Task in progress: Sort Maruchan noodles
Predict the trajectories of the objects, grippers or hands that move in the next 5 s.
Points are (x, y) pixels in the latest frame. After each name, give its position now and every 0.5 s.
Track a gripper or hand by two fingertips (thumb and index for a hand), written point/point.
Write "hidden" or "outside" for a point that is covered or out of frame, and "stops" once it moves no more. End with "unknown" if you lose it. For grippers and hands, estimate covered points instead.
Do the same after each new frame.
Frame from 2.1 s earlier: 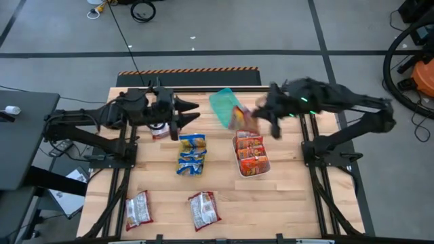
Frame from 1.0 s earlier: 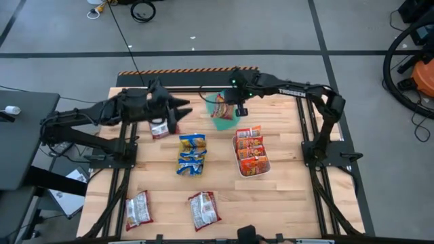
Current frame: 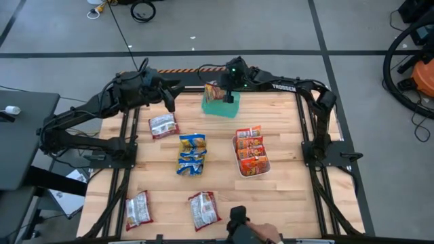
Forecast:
teal plastic container: (221, 104) (220, 103) (216, 111) (216, 111) (216, 111) (216, 111) (215, 111) (215, 112) (208, 112) (200, 108) (204, 105)
red and white noodle packet: (215, 92) (213, 96) (207, 108) (206, 108) (207, 108) (207, 108) (204, 105) (202, 107) (195, 111) (188, 105) (192, 103)
hand on the right: (255, 238)/(245, 222) (244, 242)/(241, 232) (236, 242)/(235, 233) (235, 243)/(234, 237) (233, 243)/(230, 238) (231, 243)/(226, 238) (241, 243)/(237, 239) outside outside outside outside
robot's left gripper: (181, 80)/(186, 86) (180, 83)/(184, 89) (178, 87)/(182, 93) (183, 94)/(190, 99) (200, 95)/(206, 104) (203, 103)/(208, 110) (205, 106)/(207, 107) (202, 102)/(205, 102) (195, 111)/(196, 111) (201, 104)/(203, 104) (200, 99)/(202, 99)
robot's right gripper: (217, 85)/(217, 85) (213, 93)/(213, 93) (207, 99)/(207, 99) (206, 99)/(206, 99) (205, 99)/(205, 99) (204, 100)/(204, 100) (217, 86)/(219, 78) (228, 88)/(232, 80) (238, 99)/(240, 90) (246, 101)/(249, 93) (248, 93)/(251, 85)

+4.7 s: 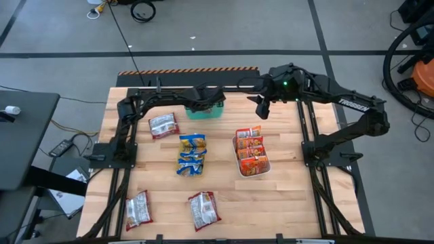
red and white noodle packet: (163, 126) (163, 126) (163, 126) (163, 126) (163, 126) (163, 126) (160, 127) (158, 124) (165, 114) (172, 105) (179, 100)
robot's left gripper: (205, 101)/(207, 101) (192, 98)/(194, 98) (189, 101)/(192, 101) (183, 97)/(190, 98) (172, 104)/(179, 108) (170, 116)/(180, 119) (158, 120)/(168, 122) (162, 122)/(170, 123) (163, 128)/(167, 129) (159, 117)/(159, 117) (191, 77)/(191, 76)
robot's right gripper: (247, 98)/(250, 90) (248, 92)/(252, 84) (249, 90)/(253, 82) (251, 87)/(254, 80) (252, 90)/(256, 83) (253, 90)/(257, 83) (252, 88)/(257, 82) (252, 87)/(257, 81) (253, 88)/(256, 80) (255, 95)/(258, 87) (256, 96)/(258, 88)

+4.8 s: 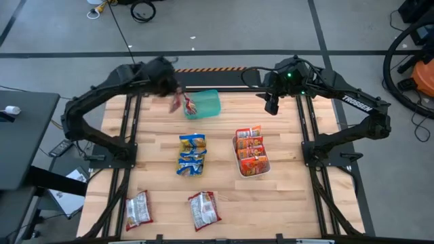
teal plastic container: (201, 104) (201, 104) (201, 104) (200, 104) (199, 104) (195, 102) stops
red and white noodle packet: (176, 100) (184, 101) (192, 102) (193, 103) (192, 103) (190, 100) (199, 98) stops
robot's left gripper: (175, 92)/(175, 92) (205, 83)/(205, 82) (195, 96)/(196, 96) (191, 95)/(192, 95) (192, 99)/(193, 98) (183, 91)/(184, 91) (180, 92)/(183, 91) (189, 88)/(192, 87) (199, 86)/(208, 86) (202, 98)/(210, 97) (208, 95)/(209, 95)
robot's right gripper: (256, 96)/(258, 88) (258, 99)/(260, 91) (263, 102)/(265, 95) (262, 101)/(264, 93) (260, 100)/(262, 92) (260, 103)/(261, 95) (259, 102)/(261, 94) (259, 101)/(261, 93) (261, 98)/(263, 91) stops

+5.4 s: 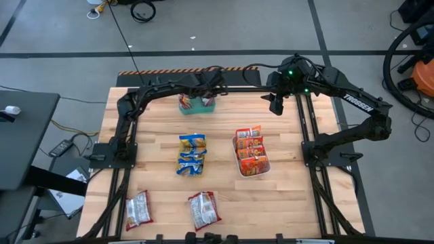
teal plastic container: (197, 100) (204, 101) (210, 102) (216, 104) stops
red and white noodle packet: (184, 99) (191, 98) (198, 98) (203, 98) stops
red and white noodle packet: (207, 97) (216, 97) (224, 99) (229, 101) stops
robot's left gripper: (213, 92)/(213, 92) (222, 90)/(222, 90) (231, 97)/(231, 97) (232, 98)/(232, 98) (229, 99)/(233, 101) (185, 171)/(188, 178) (149, 200)/(152, 211) (138, 193)/(137, 203) (136, 195)/(134, 204) (141, 197)/(140, 206) (140, 197)/(139, 203)
robot's right gripper: (261, 98)/(262, 90) (261, 98)/(262, 90) (261, 98)/(262, 90) (261, 98)/(262, 90) (261, 99)/(263, 91) (263, 104)/(265, 96) (263, 126)/(265, 118) (262, 135)/(264, 127) (256, 140)/(258, 132) stops

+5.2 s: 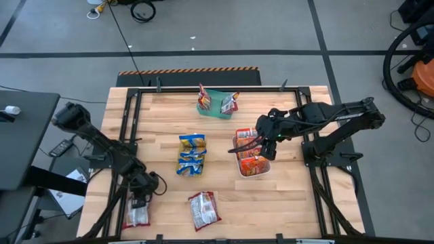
red and white noodle packet: (137, 211) (174, 172) (207, 132) (216, 101) (212, 101) stops
robot's left gripper: (141, 200)/(141, 201) (149, 207)/(149, 207) (201, 129)/(201, 129) (215, 97)/(215, 97) (210, 88)/(210, 88) (209, 90)/(210, 90) (210, 89)/(213, 90) (206, 136)/(207, 141) (185, 218)/(186, 228) (194, 195)/(196, 203) (199, 187)/(200, 196)
robot's right gripper: (256, 142)/(258, 134) (258, 136)/(260, 128) (259, 132)/(260, 124) (260, 132)/(261, 123) (260, 133)/(262, 124) (260, 133)/(262, 124) (260, 135)/(262, 127) (258, 141)/(259, 132) (258, 156)/(258, 147) (263, 167)/(263, 157) (265, 168)/(266, 159)

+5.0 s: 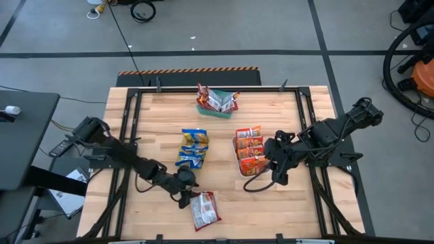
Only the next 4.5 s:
red and white noodle packet: (204, 211) (208, 217) (210, 224) (210, 223) (208, 213) (205, 172) (218, 118) (217, 87) (221, 97) (223, 101)
robot's left gripper: (199, 187)/(200, 196) (206, 199)/(206, 208) (210, 207)/(209, 216) (209, 206)/(209, 217) (209, 210)/(209, 211) (205, 165)/(205, 165) (219, 107)/(219, 107) (217, 84)/(217, 84) (218, 88)/(218, 88) (226, 100)/(227, 100)
robot's right gripper: (265, 168)/(266, 159) (264, 166)/(265, 157) (265, 167)/(267, 158) (265, 167)/(267, 158) (266, 162)/(267, 153) (264, 139)/(265, 130) (262, 116)/(263, 107) (262, 110)/(263, 101) (263, 111)/(263, 102) (264, 108)/(266, 100)

